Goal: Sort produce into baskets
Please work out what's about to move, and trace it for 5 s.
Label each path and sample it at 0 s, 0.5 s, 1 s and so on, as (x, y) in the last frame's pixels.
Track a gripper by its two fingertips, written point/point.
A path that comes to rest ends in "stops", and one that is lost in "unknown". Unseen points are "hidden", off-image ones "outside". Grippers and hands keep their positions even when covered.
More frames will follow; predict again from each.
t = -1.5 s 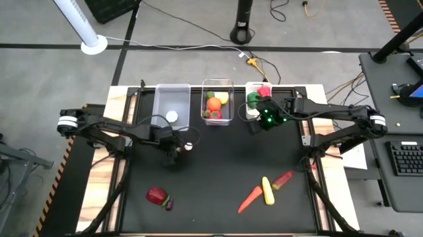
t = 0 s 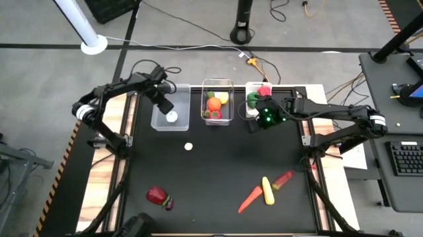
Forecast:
orange carrot: (251, 198) (251, 198) (251, 198) (251, 198) (251, 198) hidden (241, 104) (250, 100) (256, 98) (257, 98) (254, 101)
robot's left gripper: (165, 105)/(166, 107) (164, 102)/(167, 105) (160, 93)/(164, 96) (161, 97)/(164, 100) (161, 97)/(164, 100) (161, 97)/(163, 100) (161, 95)/(164, 98) (161, 95)/(164, 98) (161, 93)/(164, 96) (162, 91)/(166, 93) (163, 90)/(166, 92)
robot's right gripper: (246, 128)/(252, 126) (251, 152)/(253, 145) (248, 186)/(247, 177) (253, 202)/(250, 192) (253, 201)/(250, 192) (250, 197)/(249, 195) (232, 130)/(233, 128) (247, 99)/(249, 97) (256, 98)/(259, 98) (253, 99)/(255, 99) (251, 101)/(255, 101)

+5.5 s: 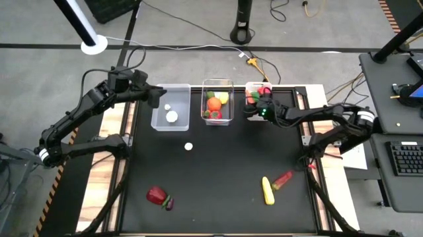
robot's left gripper: (163, 89)/(166, 91) (163, 89)/(166, 91) (163, 89)/(167, 91) (164, 89)/(167, 92) (165, 91)/(168, 93) (165, 90)/(168, 93) (165, 90)/(168, 93) (165, 90)/(168, 93) (165, 90)/(168, 93) (167, 93)/(170, 96) (168, 96)/(171, 98)
robot's right gripper: (249, 103)/(254, 102) (247, 106)/(251, 106) (249, 102)/(250, 102) (252, 119)/(253, 119) (270, 151)/(271, 151) (282, 182)/(285, 176) (284, 187)/(283, 177) (284, 184)/(284, 179) (287, 176)/(287, 173) (252, 123)/(254, 121) (264, 94)/(267, 93)

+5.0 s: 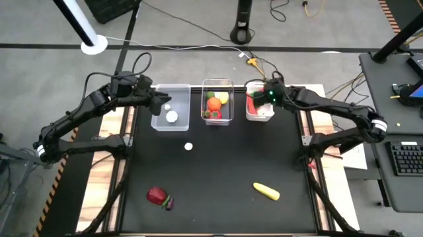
robot's left gripper: (168, 96)/(171, 98) (168, 94)/(171, 97) (168, 94)/(171, 96) (168, 95)/(171, 97) (173, 107)/(176, 110) (182, 130)/(185, 132) (183, 144)/(188, 146) (186, 144)/(190, 146) (188, 145)/(190, 146) (190, 148)/(190, 148) (178, 107)/(178, 107)
robot's right gripper: (264, 94)/(267, 93) (268, 97)/(271, 97) (266, 100)/(269, 101) (264, 101)/(271, 101) (259, 93)/(266, 92) (253, 87)/(261, 86) stops

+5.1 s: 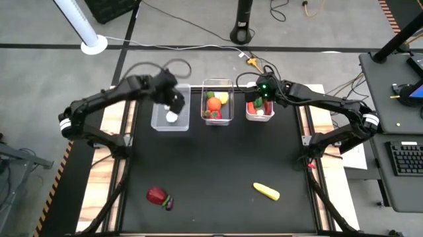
dark red apple: (156, 196) (156, 196) (156, 196) (156, 196) (156, 196) (156, 196) (156, 196) hidden hidden hidden (172, 159)
robot's left gripper: (173, 98)/(173, 98) (171, 94)/(171, 94) (171, 97)/(172, 98) (166, 109)/(169, 111) (151, 147)/(152, 151) (148, 172)/(147, 185) (158, 179)/(154, 195) (155, 188)/(150, 203) (158, 190)/(153, 204) (157, 187)/(153, 202) (168, 152)/(170, 166)

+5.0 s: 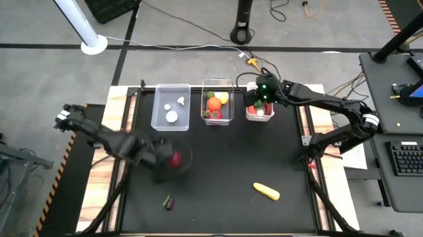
dark red apple: (172, 159) (200, 107) (220, 101) (223, 102) (224, 105) stops
robot's left gripper: (168, 152)/(170, 166) (196, 104)/(202, 115) (216, 97)/(222, 107) (219, 98)/(224, 108) (219, 99)/(224, 109) (218, 99)/(224, 111) (200, 98)/(203, 112) (187, 109)/(189, 123) stops
robot's right gripper: (248, 94)/(255, 92) (248, 95)/(254, 93) (249, 93)/(256, 91) (249, 93)/(256, 91) (249, 93)/(256, 91) (249, 93)/(256, 91) (247, 112)/(252, 110) (255, 157)/(259, 151) (269, 185)/(271, 176) (266, 196)/(267, 187) (265, 195)/(267, 187)

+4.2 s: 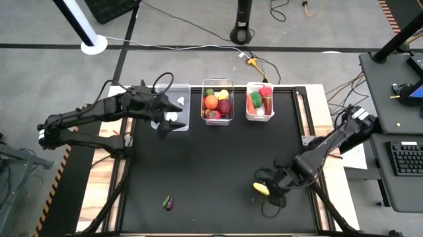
yellow corn cob: (266, 192) (264, 188) (261, 185) (254, 170) (251, 118) (257, 100) (259, 102) stops
robot's left gripper: (182, 111)/(185, 125) (184, 111)/(186, 125) (184, 110)/(186, 124) (184, 110)/(187, 124) (184, 111)/(187, 123) (183, 109)/(188, 121) (183, 109)/(188, 120) (185, 113)/(190, 123) (162, 156)/(169, 166) (153, 185)/(163, 197) (157, 190)/(167, 202)
robot's right gripper: (270, 191)/(271, 182) (264, 196)/(266, 188) (266, 193)/(267, 188) (252, 175)/(254, 171) (239, 109)/(242, 107) (253, 98)/(257, 96) (258, 100)/(262, 99) (256, 101)/(263, 99) (253, 95)/(259, 93) (250, 96)/(257, 93) (249, 97)/(255, 94)

